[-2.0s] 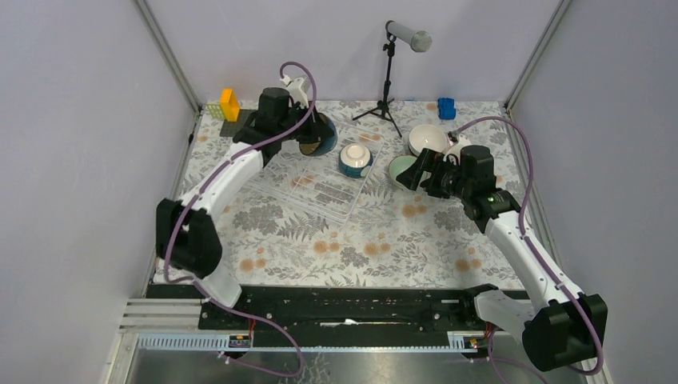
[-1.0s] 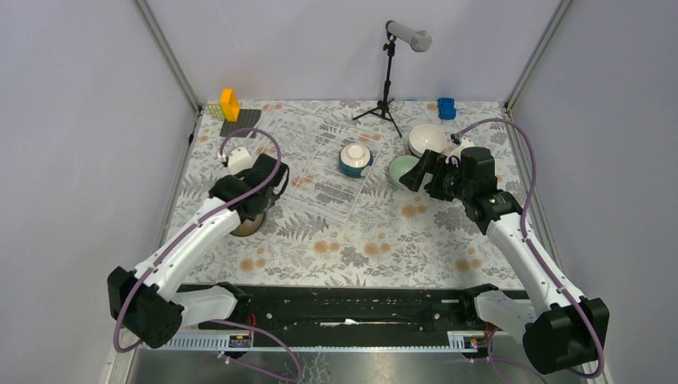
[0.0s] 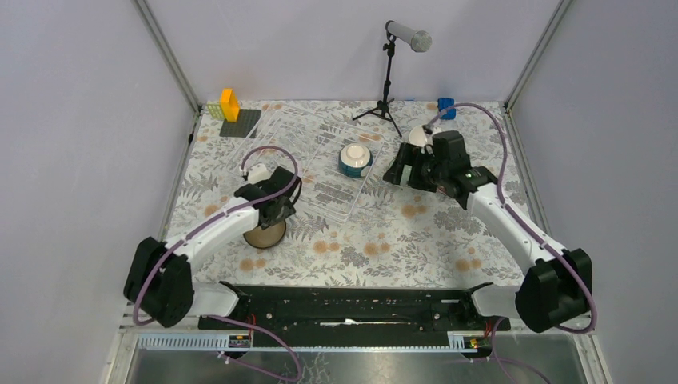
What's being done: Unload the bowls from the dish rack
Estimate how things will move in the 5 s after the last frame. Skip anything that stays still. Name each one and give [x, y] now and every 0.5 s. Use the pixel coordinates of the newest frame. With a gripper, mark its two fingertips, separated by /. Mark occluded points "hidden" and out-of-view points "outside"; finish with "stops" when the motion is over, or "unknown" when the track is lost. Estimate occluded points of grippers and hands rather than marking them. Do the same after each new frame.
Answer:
teal and white bowl: [355, 160] [355, 160] [354, 161] [333, 173] [328, 176] [325, 177] [320, 177] [316, 176] [324, 173] [340, 169] [344, 164]
robot's left gripper: [269, 219]/[284, 211] [277, 198]/[299, 192] [291, 196]/[313, 192] [292, 196]/[313, 193] [291, 195]/[311, 191] [291, 173]/[308, 166] [297, 171]/[313, 165] [293, 174]/[309, 167] [291, 170]/[307, 163] [296, 169]/[311, 163] [298, 167]/[312, 161]
robot's right gripper: [384, 177]/[408, 182] [348, 156]/[372, 156] [347, 151]/[371, 149] [325, 164]/[347, 160] [323, 164]/[347, 163] [322, 165]/[345, 171] [317, 167]/[339, 175] [314, 165]/[333, 175] [322, 162]/[340, 170] [337, 160]/[357, 162] [336, 159]/[357, 152]

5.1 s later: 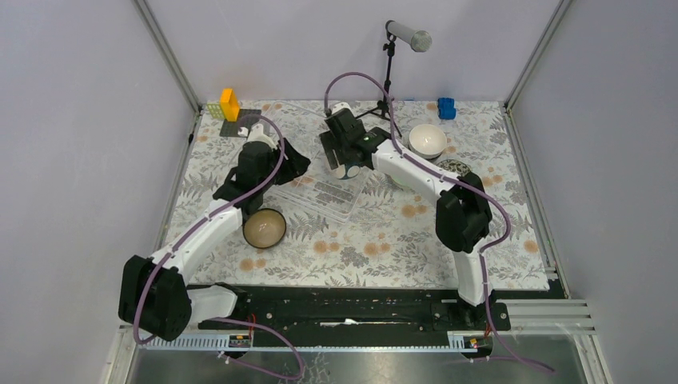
teal and white bowl: [344, 163] hidden hidden hidden hidden hidden hidden hidden hidden hidden [388, 208]
robot's left gripper: [294, 166]/[308, 160] [284, 168]/[299, 160] [280, 168]/[295, 160] [277, 168]/[292, 160] [274, 170]/[289, 161] [274, 170]/[289, 161] [274, 171]/[289, 162] [269, 174]/[286, 163] [244, 194]/[258, 178] [233, 212]/[246, 195] [241, 203]/[264, 188]
robot's right gripper: [335, 160]/[357, 151] [329, 170]/[352, 155] [328, 174]/[350, 160] [329, 176]/[344, 167] [336, 178]/[338, 177] [341, 162]/[342, 162] [379, 189]/[380, 189] [372, 209]/[372, 209] [367, 210]/[376, 207] [373, 199]/[392, 196] [408, 171]/[441, 175]

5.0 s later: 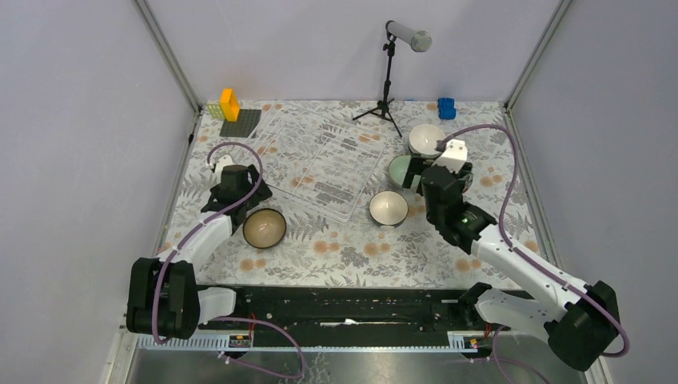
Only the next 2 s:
robot's left gripper: [241, 202]/[264, 188] [235, 194]/[263, 187] [234, 185]/[261, 180] [239, 183]/[267, 182] [240, 182]/[267, 181]
robot's right gripper: [413, 167]/[445, 173] [443, 178]/[473, 186] [449, 183]/[478, 189] stops

